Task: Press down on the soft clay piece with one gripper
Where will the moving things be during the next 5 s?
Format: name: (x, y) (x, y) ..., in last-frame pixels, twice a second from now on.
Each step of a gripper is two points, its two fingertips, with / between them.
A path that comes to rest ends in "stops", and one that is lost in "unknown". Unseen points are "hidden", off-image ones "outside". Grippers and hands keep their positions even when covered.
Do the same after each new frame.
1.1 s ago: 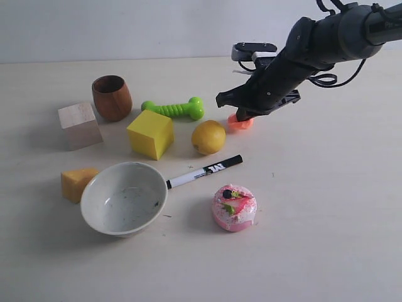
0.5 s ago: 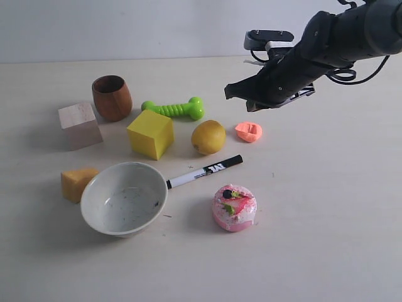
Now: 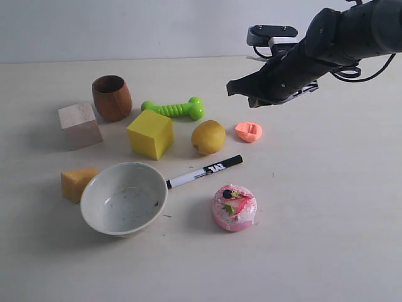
robot's right gripper: (250, 104)/(251, 104) (259, 94)/(260, 94) (264, 75)/(265, 75) (286, 53)/(286, 53) (353, 39)/(353, 39) outside outside outside outside stops

